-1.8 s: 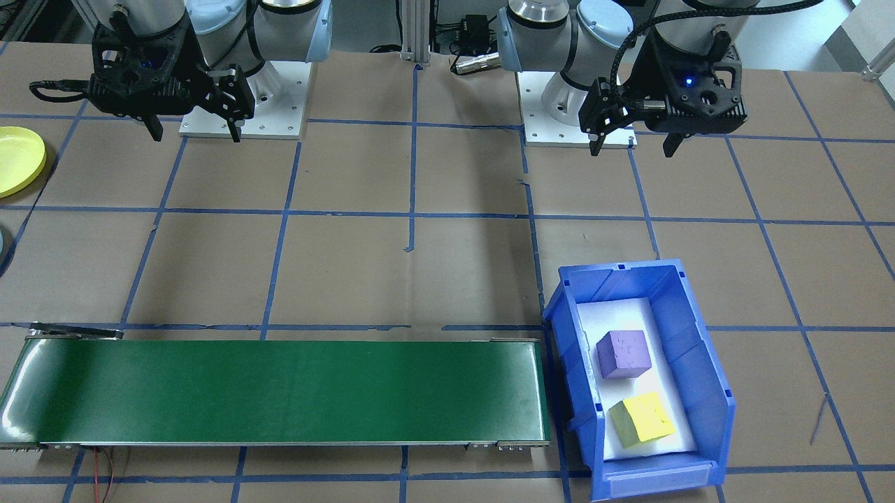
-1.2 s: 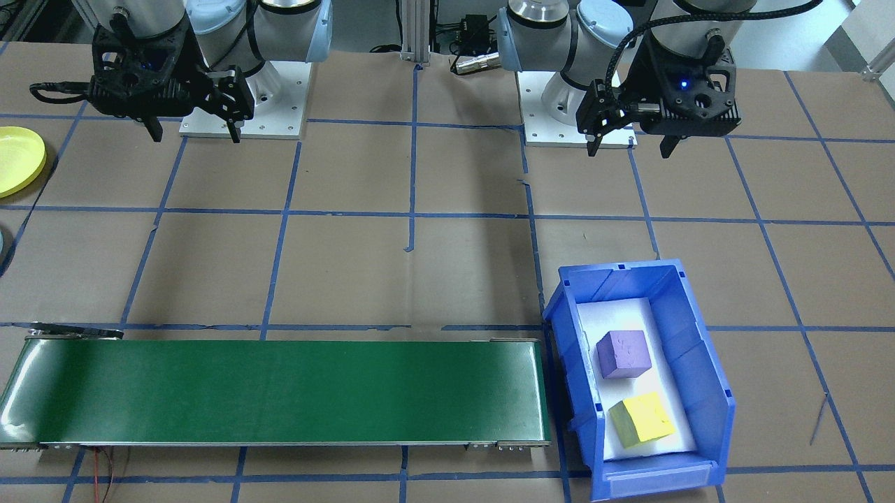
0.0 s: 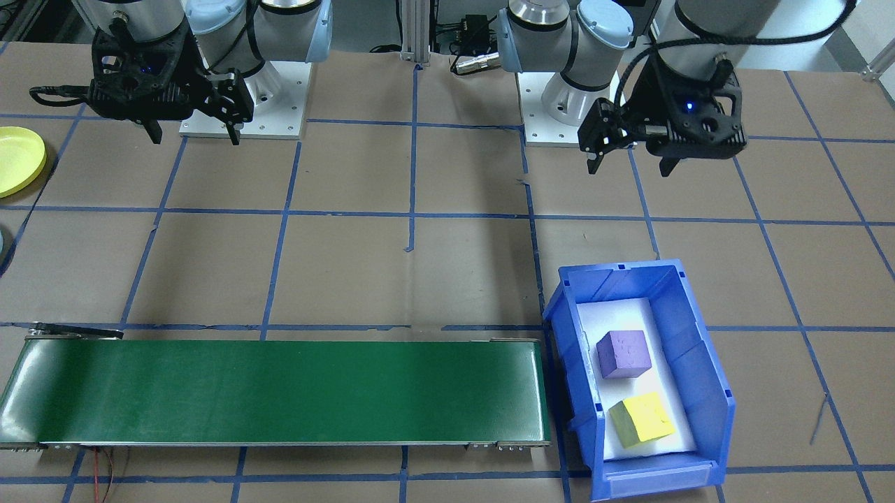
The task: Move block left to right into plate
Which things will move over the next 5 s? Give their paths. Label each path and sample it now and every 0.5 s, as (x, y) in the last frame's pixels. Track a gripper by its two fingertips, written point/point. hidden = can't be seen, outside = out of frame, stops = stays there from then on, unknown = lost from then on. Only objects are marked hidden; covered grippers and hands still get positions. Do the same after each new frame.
purple block: (624, 354) (624, 354) (624, 354) (610, 352) (584, 350) (558, 348) (530, 369) (505, 384) (485, 384) (465, 383) (443, 383)
left gripper: (157, 144)/(235, 145) (158, 149)/(236, 150) (158, 149)/(236, 151) (160, 158)/(238, 158) (163, 173)/(242, 171) (167, 188)/(245, 184) (188, 245)/(264, 239) (210, 301)/(283, 293) (228, 337)/(297, 330) (246, 372)/(311, 366) (257, 381)/(320, 376)
right gripper: (590, 173)/(664, 176) (616, 321)/(676, 339) (606, 348)/(662, 362) (586, 352)/(640, 362) (561, 346)/(612, 354) (536, 341)/(584, 347) (505, 366)/(554, 369) (507, 384)/(560, 386) (557, 381)/(617, 384) (607, 378)/(674, 382) (624, 393)/(689, 397)

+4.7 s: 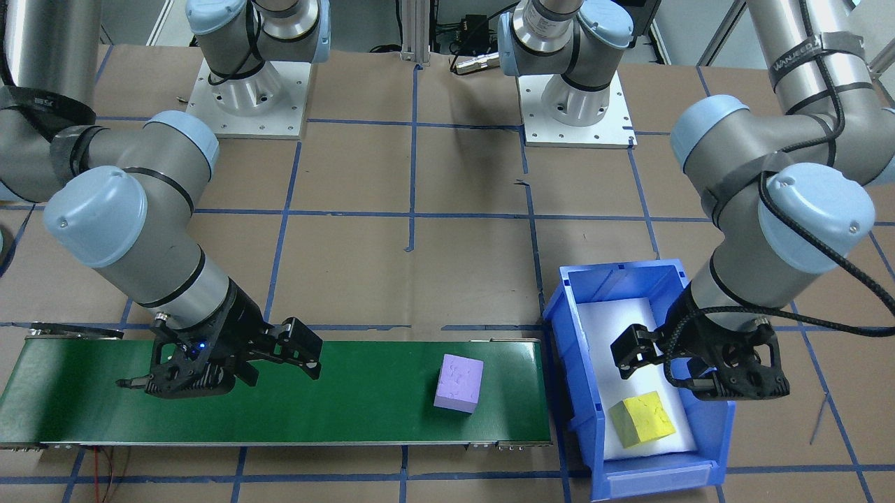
purple block: (459, 383) (435, 383) (412, 383) (391, 383) (372, 384) (353, 384) (324, 386) (287, 392) (245, 398) (208, 404) (184, 404)
yellow block: (642, 419) (642, 419) (642, 419) (639, 401) (636, 378) (633, 356) (554, 369) (508, 377) (487, 380) (467, 381) (445, 381)
left gripper: (252, 384)/(316, 379) (260, 380)/(322, 374) (268, 375)/(328, 370) (272, 377)/(330, 371) (274, 379)/(333, 375) (276, 382)/(335, 378) (277, 387)/(336, 383) (238, 390)/(286, 385) (180, 391)/(214, 387) (128, 392)/(156, 388) (101, 392)/(153, 383)
right gripper: (624, 377)/(694, 381) (624, 401)/(686, 406) (625, 426)/(678, 430) (621, 411)/(674, 415) (617, 388)/(670, 391) (612, 364)/(667, 367) (528, 377)/(580, 379) (507, 363)/(562, 366) (527, 333)/(585, 336) (548, 294)/(611, 298) (575, 223)/(645, 223)

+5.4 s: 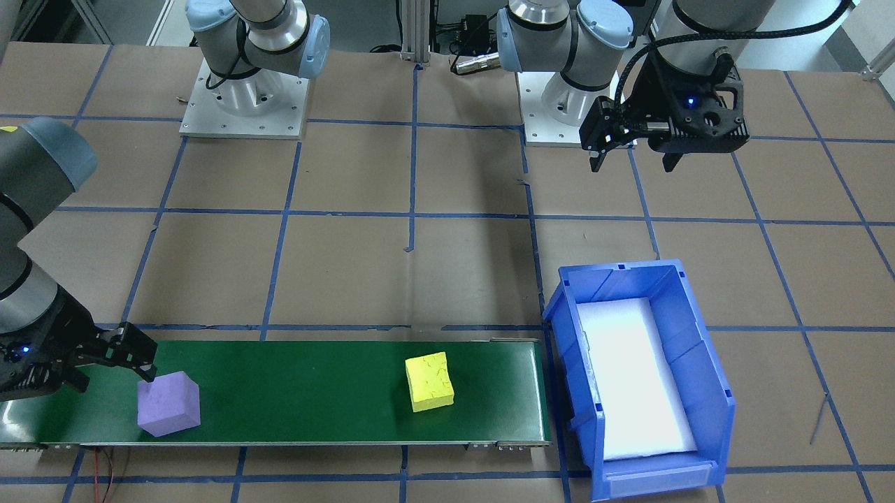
yellow block: (429, 381) (416, 381) (395, 381) (370, 381) (344, 381) (322, 381) (301, 381) (279, 381) (256, 381) (233, 382) (209, 382)
left gripper: (81, 391)/(151, 380) (83, 404)/(150, 393) outside outside outside outside outside outside (21, 322)/(49, 328) (73, 358)/(134, 358) (96, 365)/(155, 364)

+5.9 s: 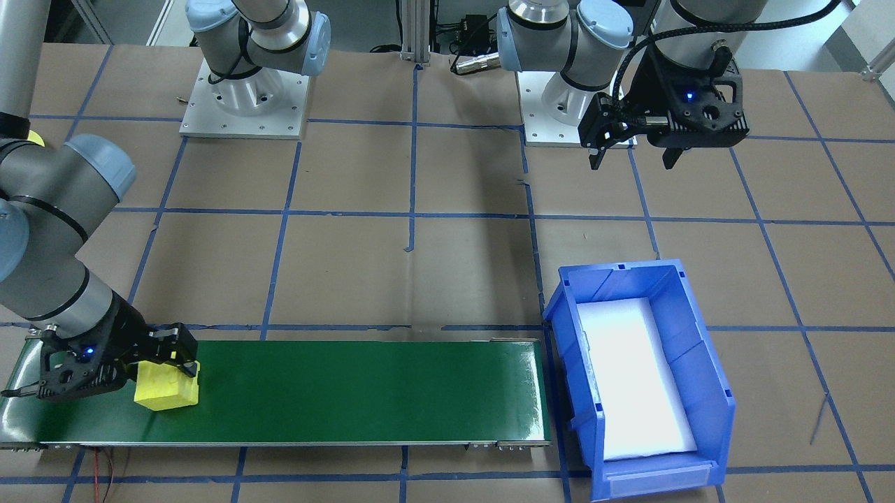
yellow block: (166, 383) hidden hidden hidden hidden (3, 165) (3, 165) hidden hidden hidden (3, 165)
left gripper: (137, 377)/(193, 376) outside outside outside outside outside outside outside (71, 219)/(152, 211) (108, 212)/(189, 202) (157, 203)/(238, 189)

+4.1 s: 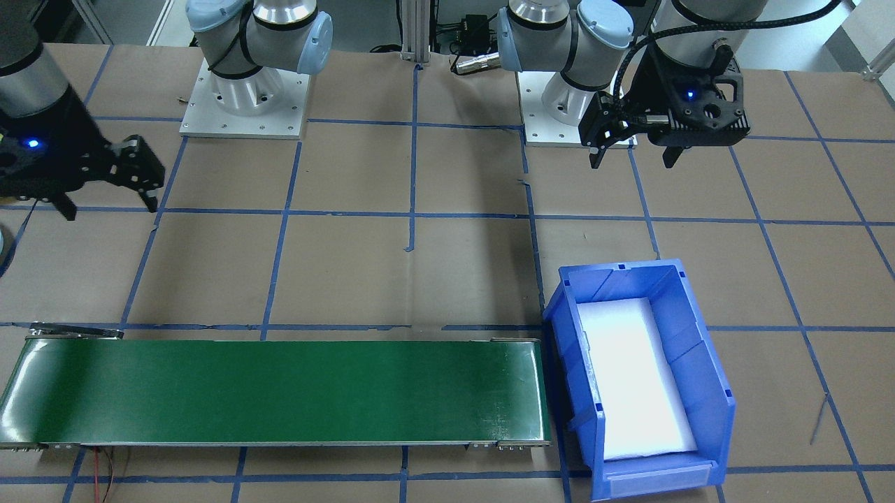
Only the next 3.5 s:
left gripper: (71, 219)/(152, 211) (120, 210)/(201, 199) (165, 201)/(246, 187) stops

